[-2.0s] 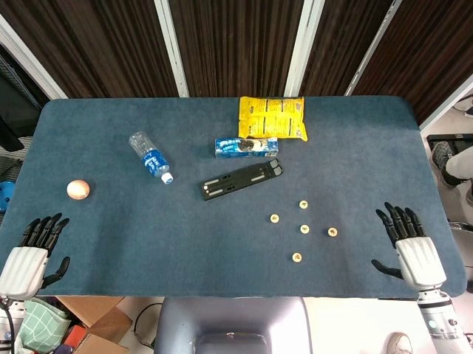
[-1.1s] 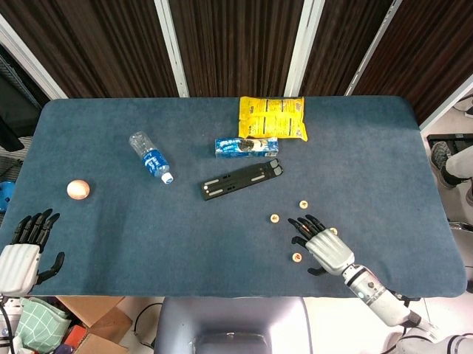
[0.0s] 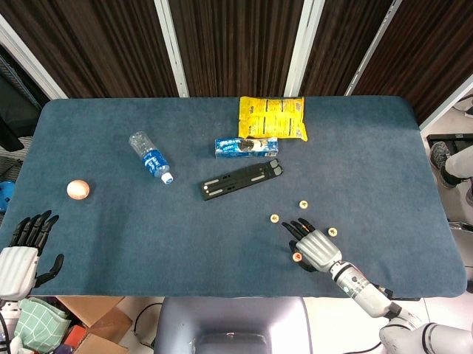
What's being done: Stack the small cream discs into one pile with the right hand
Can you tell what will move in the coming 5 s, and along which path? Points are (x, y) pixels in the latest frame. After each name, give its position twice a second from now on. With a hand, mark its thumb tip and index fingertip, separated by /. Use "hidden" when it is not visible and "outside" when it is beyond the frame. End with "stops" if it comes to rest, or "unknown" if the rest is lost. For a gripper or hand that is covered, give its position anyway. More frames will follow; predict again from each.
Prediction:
small cream disc: (297, 257) (299, 247) (313, 226) (309, 226) (305, 229) stops
small cream disc: (333, 232) (333, 232) hidden hidden hidden hidden (333, 232) (331, 231) (322, 227) (311, 224) (308, 226)
right robot hand: (299, 263)/(293, 252) (299, 252)/(296, 243) (313, 231)/(311, 221) (310, 232)/(307, 221) (307, 234)/(299, 215) (324, 241)/(314, 218) (336, 241)/(330, 225) (331, 236)/(328, 226) (322, 232)/(320, 221) (311, 230)/(309, 220) (308, 232)/(305, 221)

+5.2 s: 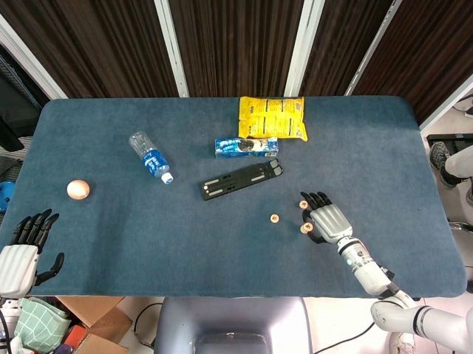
small cream disc: (274, 218) (274, 218) (274, 218) (274, 218) (275, 219) (288, 222) (307, 228) stops
right robot hand: (308, 232)/(305, 222) (305, 231)/(298, 212) (280, 224)/(274, 209) (276, 224)/(272, 213) (276, 224)/(273, 214) (288, 228)/(285, 217) (307, 234)/(305, 223) (311, 230)/(309, 220) (310, 232)/(306, 221) (314, 220)/(311, 204) (315, 205)/(314, 186)

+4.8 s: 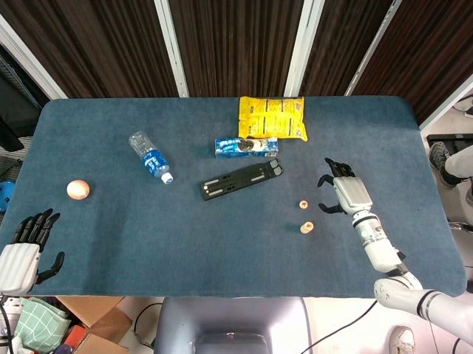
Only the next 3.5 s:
small cream disc: (303, 204) (303, 204) (303, 204) (303, 204) (305, 204) (297, 213) (306, 222) (310, 225)
right robot hand: (319, 204)/(319, 186) (309, 205)/(307, 187) (304, 209)/(303, 194) (302, 209)/(301, 199) (302, 209)/(302, 198) (294, 218)/(294, 208) (303, 227)/(303, 216) (306, 230)/(305, 219)

